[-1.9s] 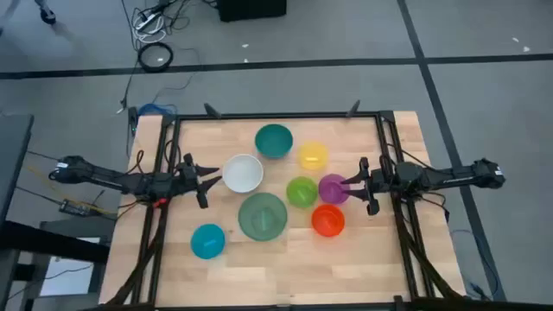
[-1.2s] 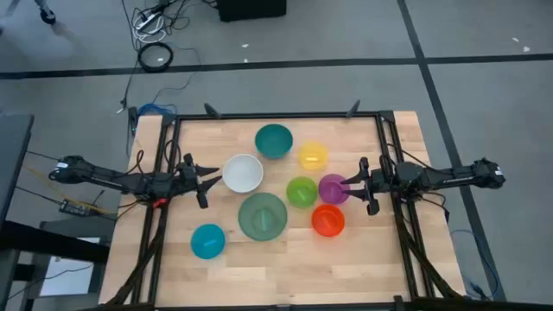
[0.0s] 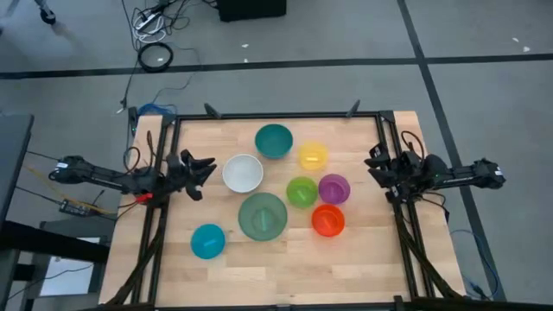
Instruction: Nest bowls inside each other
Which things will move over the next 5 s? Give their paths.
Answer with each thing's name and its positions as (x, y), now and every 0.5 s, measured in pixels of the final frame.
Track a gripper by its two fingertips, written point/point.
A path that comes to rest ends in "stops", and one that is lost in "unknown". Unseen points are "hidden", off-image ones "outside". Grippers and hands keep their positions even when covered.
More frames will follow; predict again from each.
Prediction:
dark teal bowl: (274, 141) (274, 141) (274, 141) (274, 141) (274, 141) (274, 141) (274, 141) (274, 141) (282, 136) (274, 183) (271, 206)
robot's left gripper: (215, 159)/(216, 165) (215, 160)/(215, 165) (215, 161)/(214, 165) (217, 157)/(218, 162) (209, 119)/(216, 125) (184, 117)/(192, 121) (198, 117)/(205, 122) (203, 115)/(210, 120) stops
robot's right gripper: (369, 170)/(366, 162) (370, 169)/(365, 163) (368, 162)/(365, 155) (359, 145)/(360, 140) (309, 126)/(314, 121) (297, 125)/(302, 122) (288, 133)/(295, 128) (285, 142)/(291, 137) (291, 124)/(291, 124) (280, 166)/(280, 166) (272, 195)/(273, 193)

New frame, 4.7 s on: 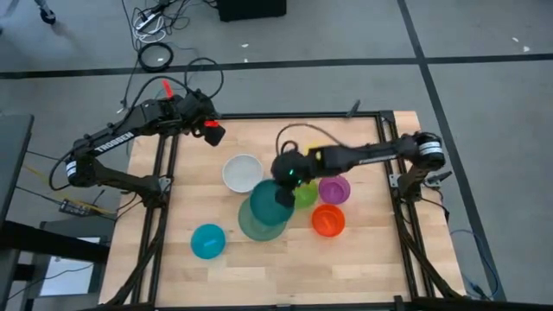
dark teal bowl: (271, 202) (270, 208) (270, 214) stops
white bowl: (243, 173) (243, 173) (243, 173) (244, 173) (245, 172) (247, 174) (249, 176) (247, 176) (246, 175) (249, 176) (258, 190)
robot's right gripper: (274, 183)/(274, 183) (271, 196)/(273, 191) (260, 155)/(265, 148) (257, 165)/(262, 159) (257, 161)/(260, 158) (258, 161)/(258, 161) (257, 159)/(257, 159) (255, 161)/(255, 161) (259, 168)/(262, 164) (259, 166)/(262, 162) (261, 145)/(261, 145)

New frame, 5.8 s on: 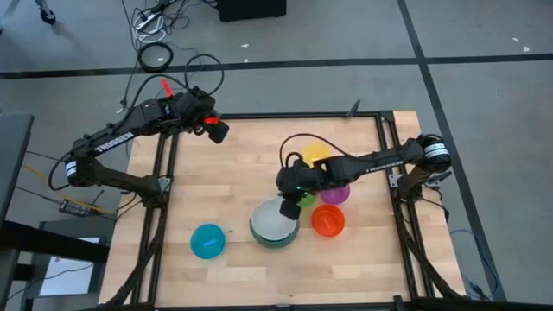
yellow bowl: (317, 156) (317, 156) (317, 156) (317, 156) (317, 156) (317, 156) (317, 156) (317, 156) (318, 154) (316, 155) (291, 198)
robot's left gripper: (210, 112)/(217, 117) (208, 118)/(215, 123) (219, 125)/(225, 131) (220, 129)/(226, 135) (219, 134)/(224, 141) (213, 149)/(218, 156) (213, 147)/(219, 154) (214, 143)/(220, 149) stops
robot's right gripper: (279, 195)/(280, 192) (308, 171)/(312, 163) (269, 195)/(272, 187) (265, 212)/(267, 204) (317, 171)/(321, 164) (341, 179)/(347, 174) (342, 178)/(348, 173) (308, 166)/(313, 162) (310, 165)/(314, 162) (297, 163)/(297, 163) (288, 216)/(288, 216)

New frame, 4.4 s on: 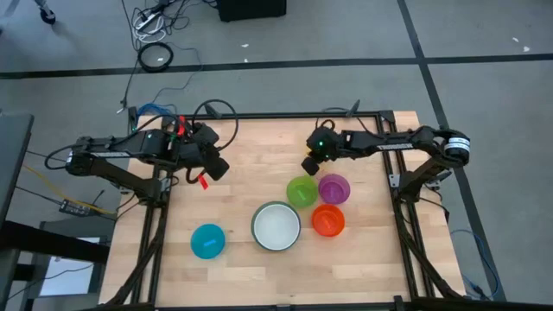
yellow bowl: (321, 147) (296, 189) (280, 218) (276, 226) stops
lime green bowl: (302, 192) (302, 192) (302, 192) (302, 192) (302, 191) (303, 190) (303, 189) (294, 203) (283, 222) (278, 225) (277, 225)
robot's right gripper: (306, 156)/(306, 156) (288, 211)/(288, 211) (286, 235)/(285, 233) (291, 192)/(292, 185) (300, 176)/(305, 169) (305, 184)/(309, 176) (306, 181)/(306, 180) (292, 178)/(292, 178) (281, 210)/(281, 206) (280, 203)/(281, 194) (279, 213)/(280, 205)

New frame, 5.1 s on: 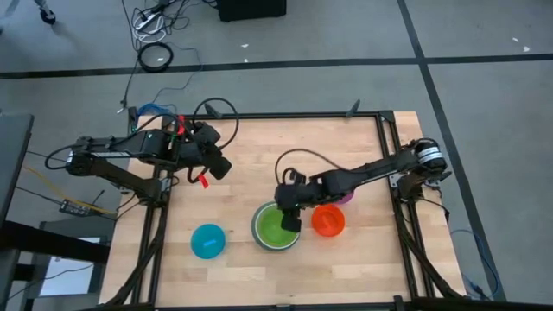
orange bowl: (327, 220) (327, 220) (327, 220) (330, 223) (333, 227) (331, 227) (294, 224) (280, 224) (278, 226) stops
robot's right gripper: (278, 209)/(279, 201) (329, 177)/(333, 170) (341, 212)/(344, 205) (340, 221)/(343, 214) (339, 220)/(342, 214) (337, 216)/(337, 216) (294, 212)/(294, 212) (284, 211)/(284, 207) (277, 199)/(279, 192) (280, 208)/(282, 202) (310, 180)/(313, 174)

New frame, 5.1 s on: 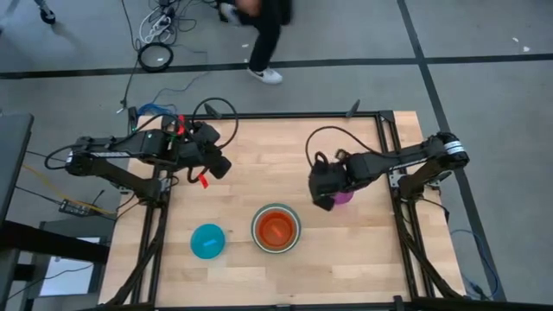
purple bowl: (338, 189) (338, 189) (338, 189) (320, 180) (289, 210) (278, 225) stops
robot's left gripper: (216, 139)/(223, 145) (216, 139)/(223, 145) (216, 139)/(223, 145) (216, 138)/(223, 145) (216, 138)/(223, 145) (216, 137)/(222, 144) (215, 135)/(222, 142) (218, 145)/(224, 152) (194, 200)/(196, 208) (201, 220)/(204, 227) (197, 222)/(201, 228)
robot's right gripper: (322, 182)/(325, 176) (329, 202)/(333, 195) (330, 204)/(333, 198) (312, 197)/(312, 197) (285, 226)/(285, 226) (285, 238)/(284, 234) (276, 233)/(275, 226) (253, 220)/(252, 213) (302, 166)/(304, 160) (342, 156)/(345, 151) (344, 165)/(347, 160)

